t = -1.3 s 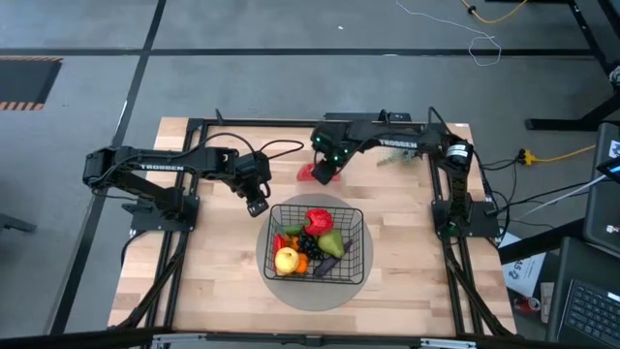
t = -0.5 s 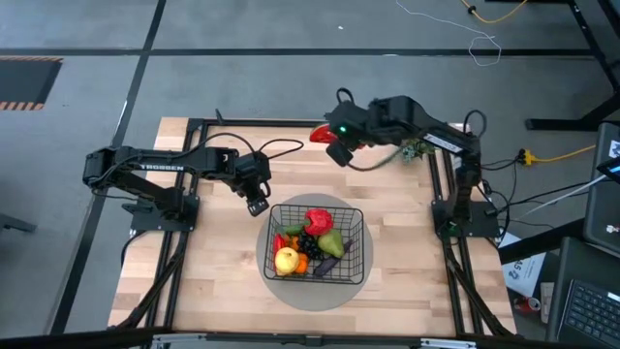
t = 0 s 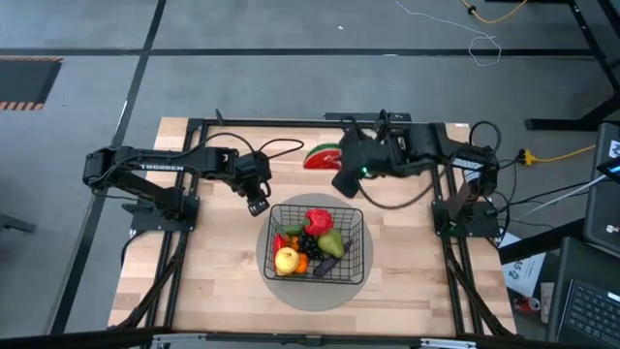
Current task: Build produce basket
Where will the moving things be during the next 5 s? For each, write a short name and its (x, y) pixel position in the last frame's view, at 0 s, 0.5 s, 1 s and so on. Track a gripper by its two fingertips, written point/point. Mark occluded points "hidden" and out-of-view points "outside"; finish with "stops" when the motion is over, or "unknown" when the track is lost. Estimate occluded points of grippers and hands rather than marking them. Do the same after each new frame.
watermelon slice: (328, 157) (327, 181) (326, 205) (325, 229) (325, 229) (322, 217) (321, 231) (324, 247) (327, 260) stops
robot's left gripper: (262, 194)/(265, 200) (264, 193)/(267, 200) (264, 193)/(267, 200) (264, 193)/(268, 200) (264, 193)/(268, 200) (264, 195)/(268, 201) (264, 195)/(267, 201) (264, 195)/(267, 201) (257, 196)/(260, 202) (251, 162)/(253, 169) (209, 141)/(209, 149)
robot's right gripper: (343, 158)/(347, 152) (334, 198)/(337, 191) (335, 216)/(337, 208) (336, 225)/(338, 214) (336, 225)/(338, 214) (334, 215)/(337, 203) (333, 217)/(337, 201) (333, 218)/(337, 201) (338, 218)/(337, 199) (377, 171)/(375, 152) (415, 134)/(417, 118)

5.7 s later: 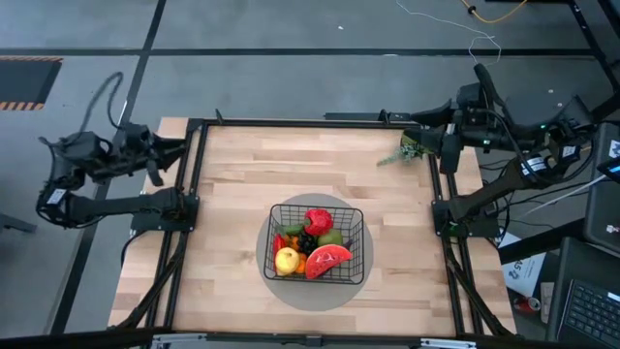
robot's left gripper: (187, 139)/(190, 146) (226, 151)/(229, 157) (240, 165)/(241, 172) (243, 172)/(243, 179) (250, 180)/(250, 185) (250, 185)/(251, 191) stops
robot's right gripper: (404, 132)/(409, 119) (403, 132)/(408, 120) (405, 135)/(410, 123) (413, 133)/(418, 121) (413, 133)/(418, 121) (413, 135)/(419, 123) (410, 150)/(412, 135) (413, 161)/(415, 146) (406, 212)/(398, 197) (407, 221)/(401, 208) (390, 220)/(387, 208)

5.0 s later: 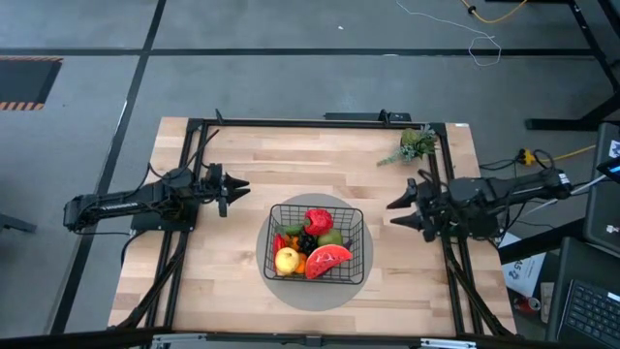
robot's right gripper: (390, 220)/(387, 208) (394, 224)/(389, 209) (404, 231)/(397, 216) (404, 242)/(396, 228) stops

